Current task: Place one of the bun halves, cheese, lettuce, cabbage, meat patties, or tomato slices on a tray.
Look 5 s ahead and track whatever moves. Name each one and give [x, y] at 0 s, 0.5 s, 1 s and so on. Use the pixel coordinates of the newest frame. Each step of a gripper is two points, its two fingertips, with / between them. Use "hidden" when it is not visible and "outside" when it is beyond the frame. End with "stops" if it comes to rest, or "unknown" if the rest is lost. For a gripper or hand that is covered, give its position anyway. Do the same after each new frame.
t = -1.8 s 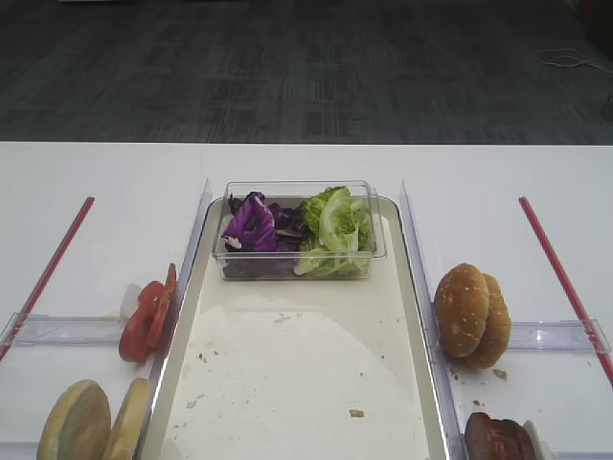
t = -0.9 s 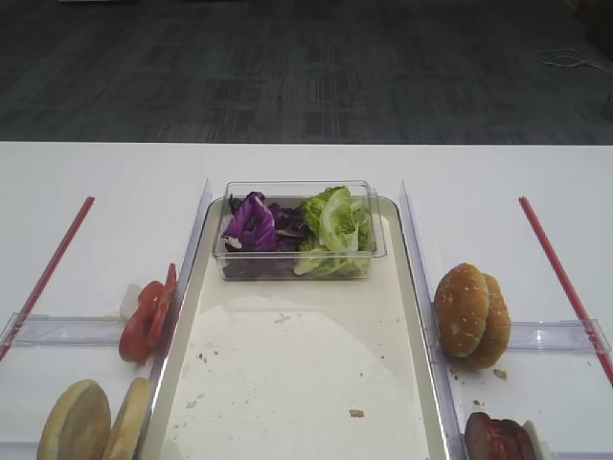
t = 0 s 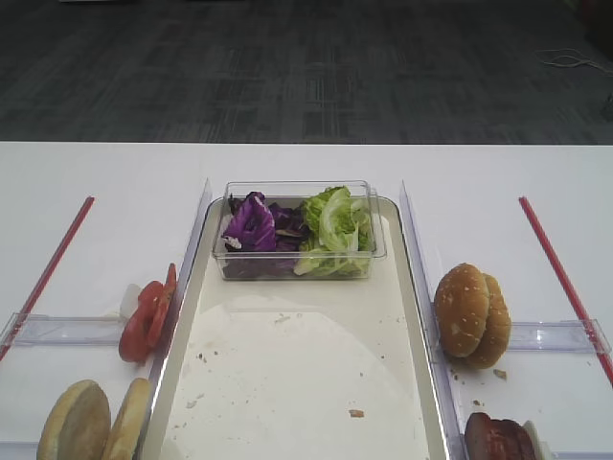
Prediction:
pale bottom bun half: [125, 428] [125, 428] [125, 428] [125, 428] [125, 428] [125, 428] [125, 428] [125, 428] [125, 428] [122, 429] [110, 431]
robot's left gripper: outside outside outside outside outside outside/[59, 389] [67, 412]/[148, 421] [78, 428]/[153, 438] [88, 457]/outside [102, 448]/[147, 457] [104, 445]/[125, 450]

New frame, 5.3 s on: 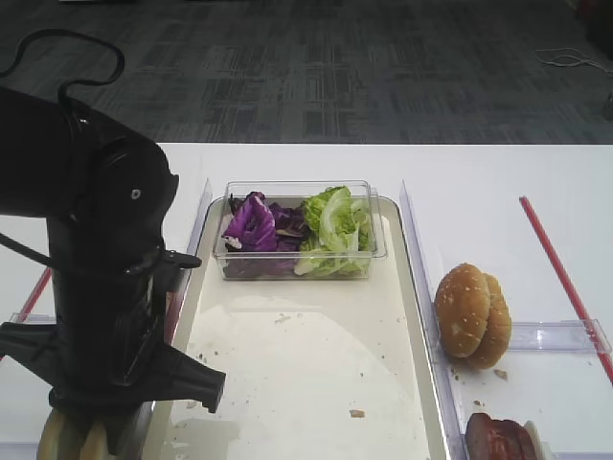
pale bottom bun half: [102, 431] [109, 419] [148, 366] [194, 378] [262, 354] [292, 356] [293, 356] [290, 356] [288, 358] [288, 361] [288, 365]
robot's left gripper: [103, 443]/[118, 446] [111, 421]/[123, 424] [147, 363]/[158, 365] [186, 380]/[197, 381] [259, 355]/[270, 356] [291, 367]/[299, 364] [293, 369]/[301, 367] [291, 362]/[299, 360] [287, 360]/[294, 358] [282, 375]/[290, 372] [281, 375]/[290, 372]

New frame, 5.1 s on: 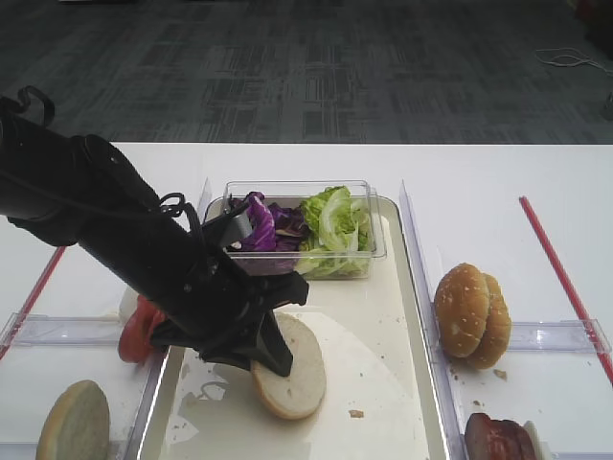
pale bottom bun half: [288, 365] [288, 367] [295, 374] [301, 383] [303, 388] stops
robot's left gripper: [281, 375]/[291, 372] [276, 377]/[296, 371] [267, 386]/[292, 379] [264, 384]/[290, 377] [233, 374]/[261, 370] [212, 354]/[242, 352] [185, 300]/[215, 300] [151, 244]/[181, 247] [33, 243]/[67, 243] [2, 236]/[35, 236] outside

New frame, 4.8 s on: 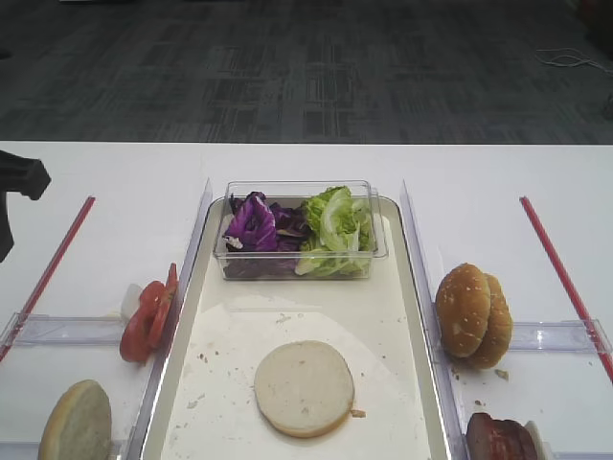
robot's left gripper: outside/[4, 251] outside outside outside outside outside outside outside outside outside outside

